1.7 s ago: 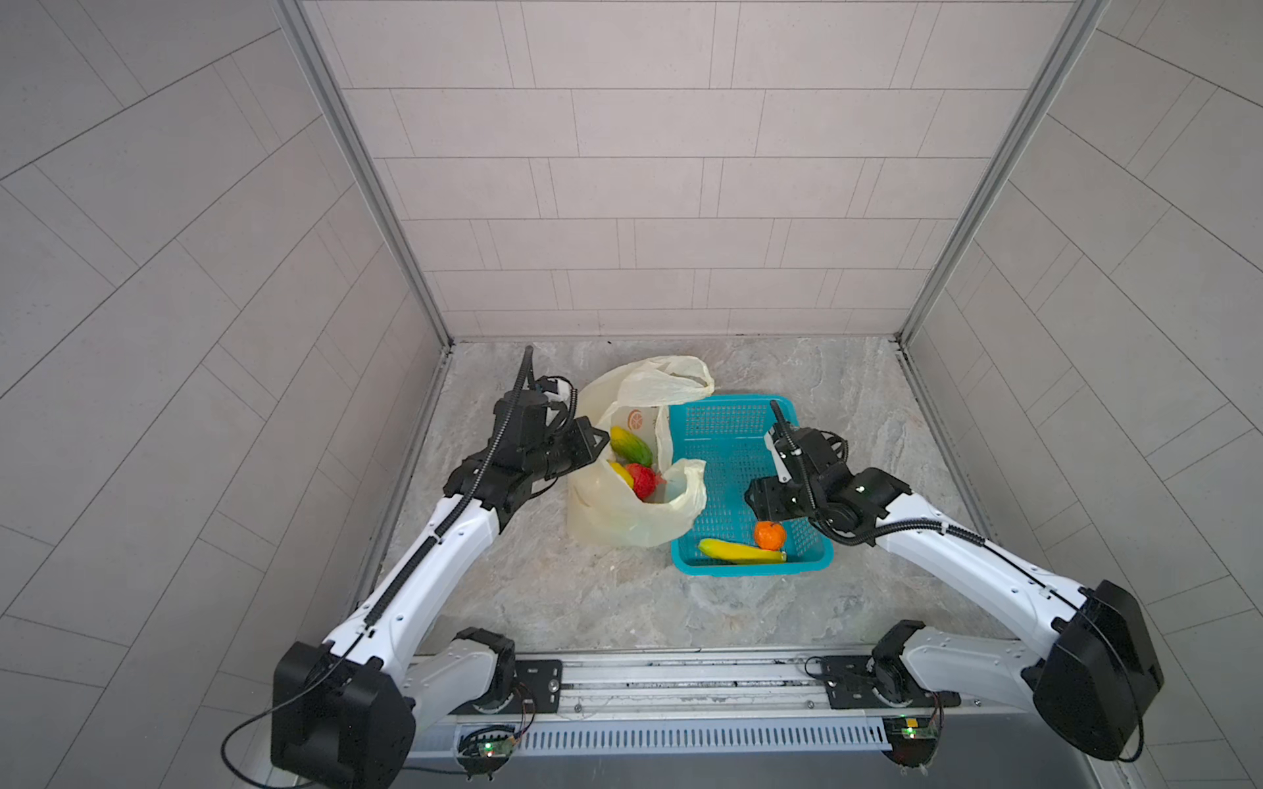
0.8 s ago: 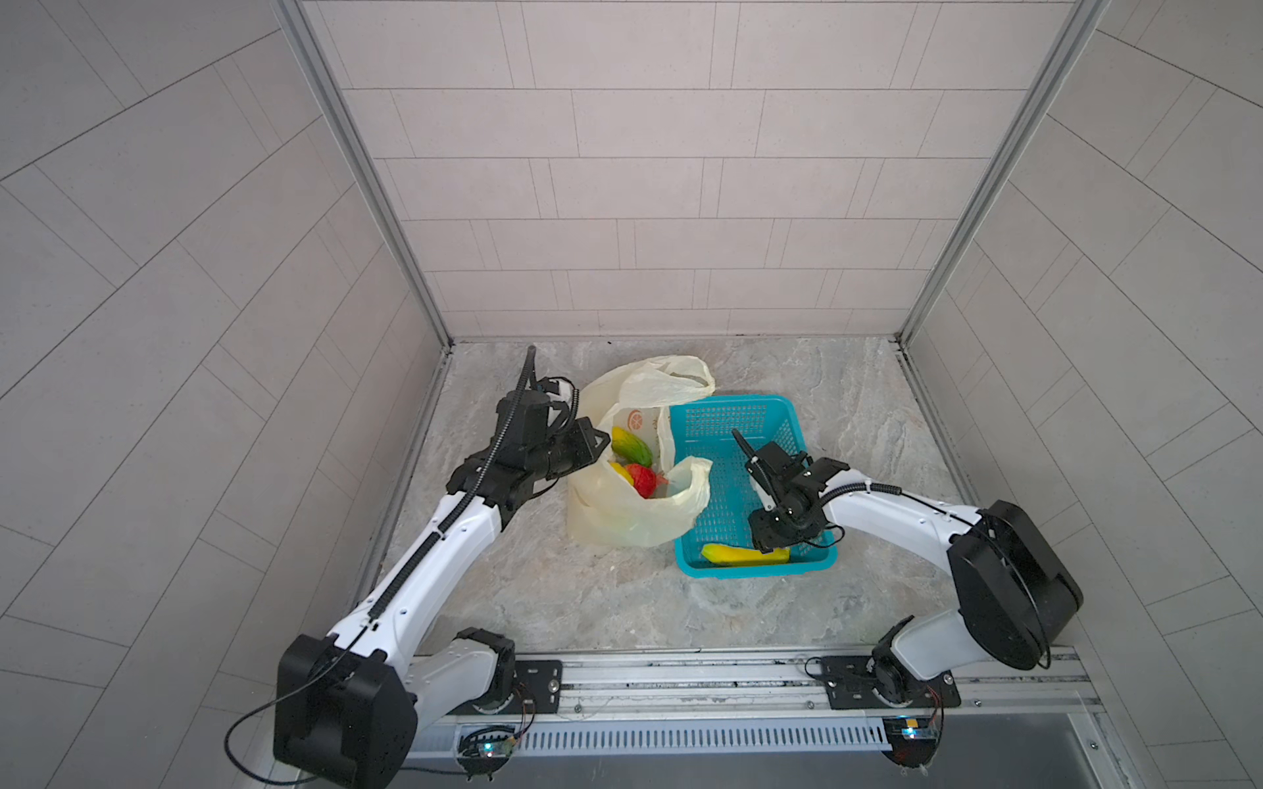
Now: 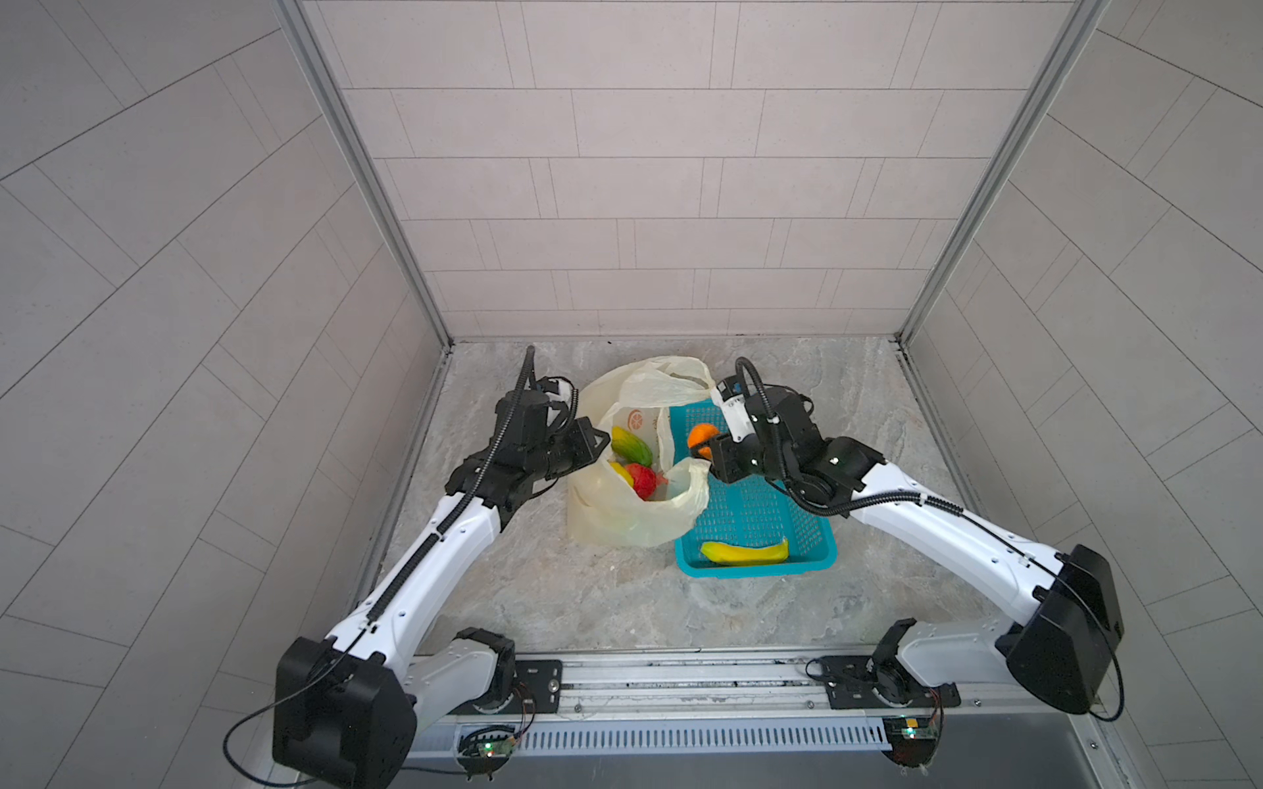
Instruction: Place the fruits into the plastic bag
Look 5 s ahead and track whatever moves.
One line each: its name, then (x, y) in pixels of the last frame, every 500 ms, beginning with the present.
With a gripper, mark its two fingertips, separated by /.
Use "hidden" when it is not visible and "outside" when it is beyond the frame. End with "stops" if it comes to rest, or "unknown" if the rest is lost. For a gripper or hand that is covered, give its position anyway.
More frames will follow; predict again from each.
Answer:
orange: (703, 440) (629, 429) (620, 446) stops
yellow banana: (744, 554) (744, 554) (744, 554) (744, 554) (744, 554) (744, 554) (744, 554) (742, 533) (728, 504) (682, 461) (639, 422)
right gripper: (697, 452)/(716, 438) (623, 443)/(643, 426) (612, 451)/(632, 437) (625, 443)/(645, 427) (722, 454)/(743, 474) (748, 495)/(764, 514) (774, 535)/(785, 553) (776, 520)/(784, 539) (763, 492)/(769, 511) (718, 450)/(724, 469) (674, 410)/(680, 430)

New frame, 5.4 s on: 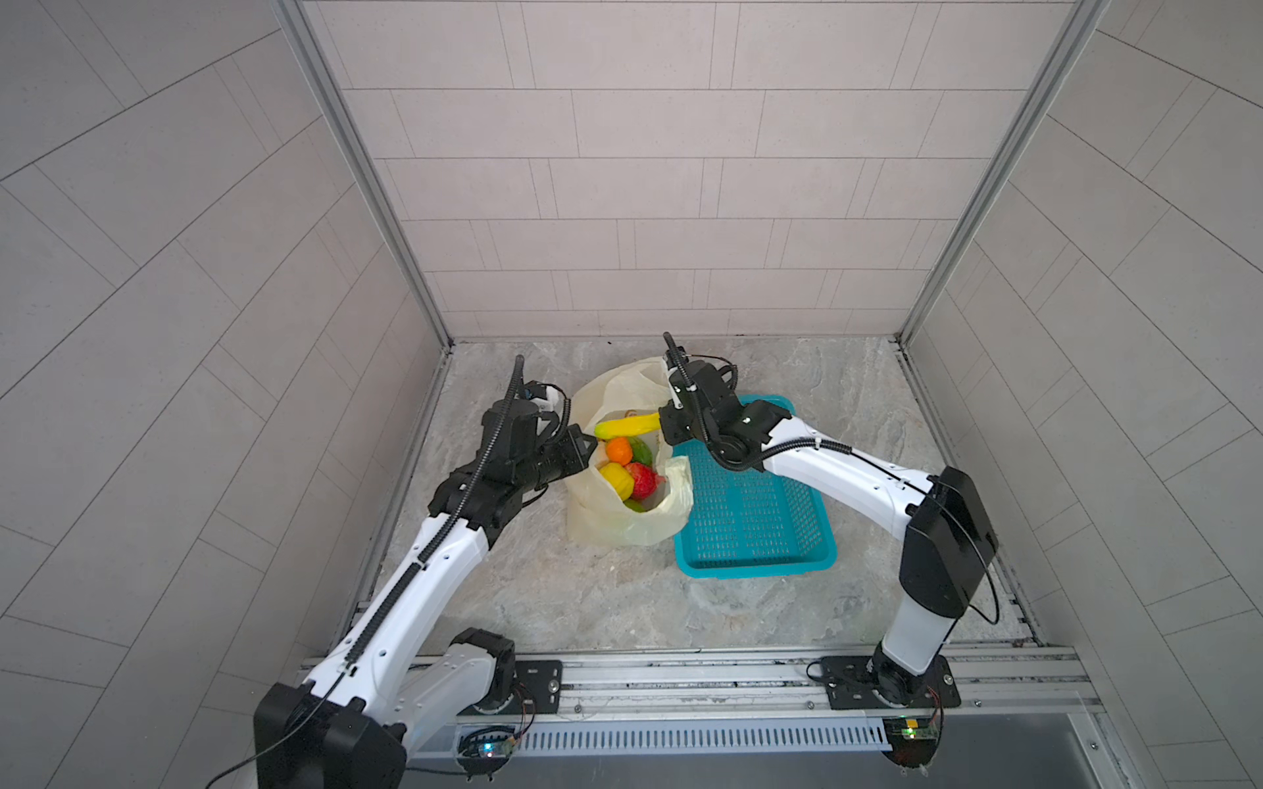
yellow banana: (631, 424) (618, 436) (618, 452) hidden hidden hidden hidden (612, 434) stops
teal plastic basket: (748, 485) (748, 485) (748, 485) (748, 485) (748, 485) (752, 484) (756, 482) (761, 480) (766, 481) (779, 476) (782, 473)
left gripper: (596, 438)/(592, 446) (594, 440)/(590, 448) (592, 442)/(588, 450) (588, 417)/(585, 426) (585, 392)/(583, 403) (547, 408)/(556, 414) (501, 434)/(524, 434) (455, 460)/(492, 454) (462, 466)/(501, 459) (470, 460)/(510, 455) (475, 458)/(513, 456)
right gripper: (661, 412)/(667, 432) (629, 426)/(637, 448) (629, 424)/(643, 448) (681, 418)/(697, 443) (732, 412)/(751, 439) (760, 423)/(778, 446) (783, 439)/(797, 457) (806, 454)/(817, 467) (812, 451)/(820, 467) stops

